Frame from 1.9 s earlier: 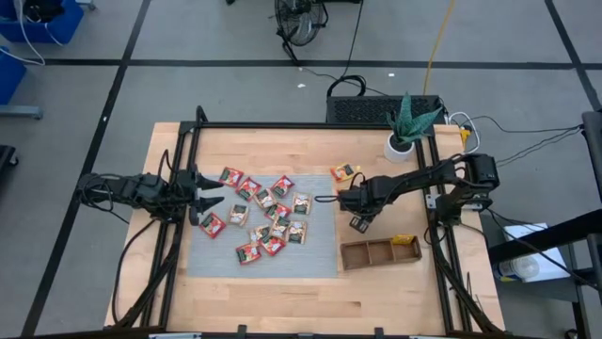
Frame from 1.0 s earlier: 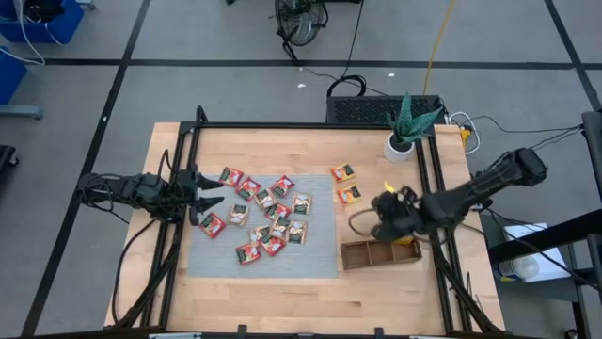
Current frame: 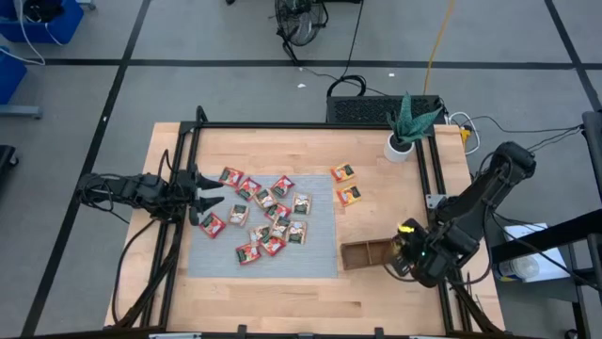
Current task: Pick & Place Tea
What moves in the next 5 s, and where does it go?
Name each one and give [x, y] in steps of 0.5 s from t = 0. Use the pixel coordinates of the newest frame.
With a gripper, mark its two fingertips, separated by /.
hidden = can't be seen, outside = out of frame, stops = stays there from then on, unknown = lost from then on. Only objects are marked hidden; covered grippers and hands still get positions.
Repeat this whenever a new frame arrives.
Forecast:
robot's right gripper: [402, 253]/[402, 253] [398, 263]/[398, 263] [393, 255]/[393, 254] [393, 253]/[393, 253] [393, 264]/[393, 264] [395, 259]/[395, 259] [397, 246]/[397, 246] [402, 241]/[405, 239] [393, 241]/[398, 235] [387, 233]/[387, 233] [399, 263]/[399, 263]

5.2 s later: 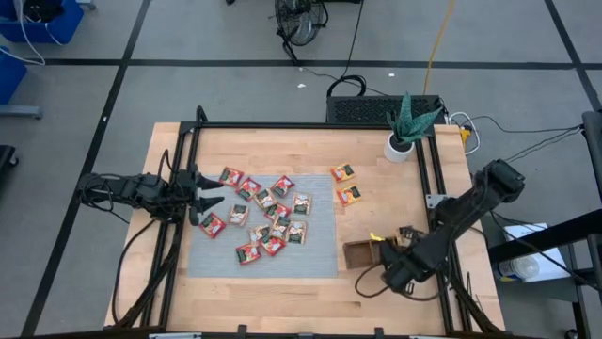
wooden three-compartment box: [383, 251] [383, 246] [384, 241] [383, 237] [382, 235] [382, 234] [382, 234] [382, 234] [382, 234] [389, 224] [384, 232]
yellow tea packet: [406, 234] [405, 228] [403, 221] [399, 214] [390, 206] [388, 204] [388, 204] [388, 204] [388, 204] [391, 198] [391, 198]
robot's right gripper: [404, 262]/[404, 262] [405, 256]/[405, 256] [404, 245]/[404, 245] [405, 231]/[405, 231] [404, 222]/[404, 222] [397, 207]/[397, 207] [403, 206]/[403, 206] [403, 229]/[405, 224] [402, 239]/[404, 230] [402, 239]/[402, 238] [397, 246]/[397, 246]

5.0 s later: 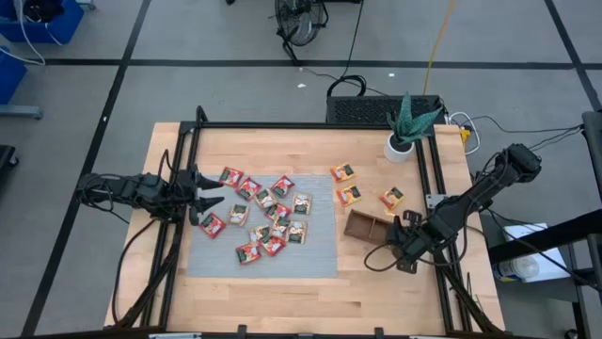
robot's right gripper: [397, 246]/[397, 246] [397, 245]/[397, 245] [392, 247]/[392, 244] [397, 251]/[398, 244] [398, 246]/[399, 241] [400, 245]/[400, 244] [395, 243]/[395, 243] [397, 229]/[397, 229] [404, 216]/[404, 216] [401, 218]/[401, 218] [395, 219]/[395, 219]

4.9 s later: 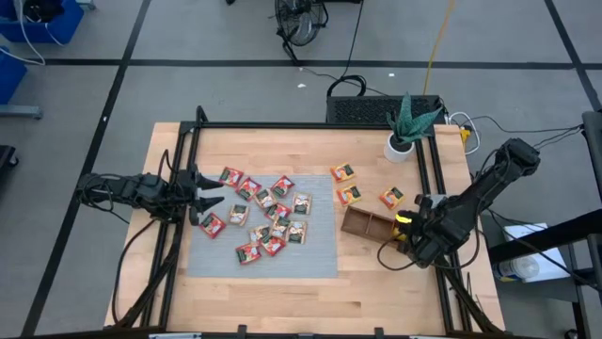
robot's right gripper: [397, 219]/[397, 219] [369, 223]/[369, 223] [394, 226]/[394, 226] [399, 238]/[399, 238] [398, 242]/[398, 242] [406, 234]/[406, 234] [405, 235]/[405, 235] [386, 215]/[386, 215] [363, 208]/[363, 208] [360, 219]/[360, 219] [383, 201]/[385, 195]

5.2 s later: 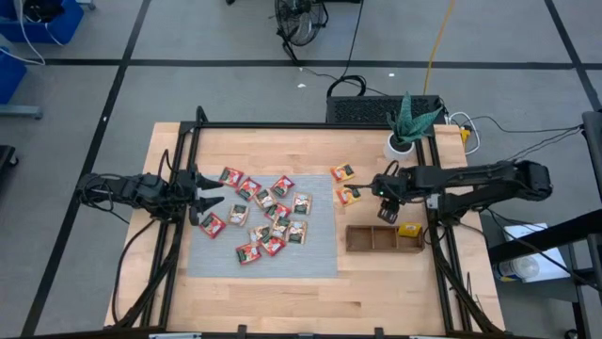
robot's right gripper: [383, 204]/[388, 194] [384, 202]/[390, 192] [387, 202]/[388, 200] [386, 192]/[386, 192] [404, 212]/[404, 212] [407, 222]/[407, 222] [404, 228]/[404, 228] [405, 231]/[405, 230] [410, 230]/[413, 225] [407, 232]/[410, 227] [406, 239]/[406, 239]

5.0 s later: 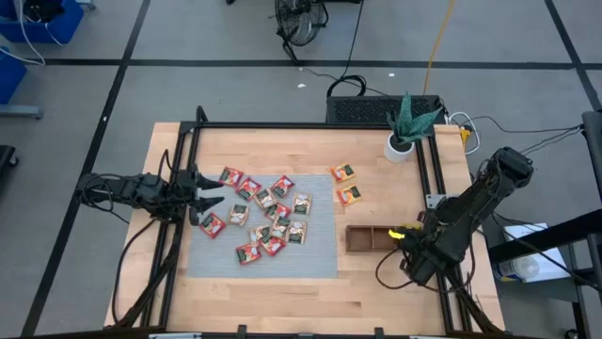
yellow tea packet: [342, 172] [342, 172] [342, 172] [342, 172] [342, 172] [342, 172] [342, 172] hidden [342, 172] [342, 172] [350, 182]
robot's right gripper: [406, 239]/[406, 239] [406, 241]/[406, 241] [402, 236]/[402, 236] [401, 231]/[401, 231] [402, 227]/[402, 227] [394, 222]/[394, 222] [356, 198]/[356, 198] [333, 160]/[334, 153] [325, 174]/[329, 163] [331, 177]/[334, 170] [352, 184]/[354, 179]

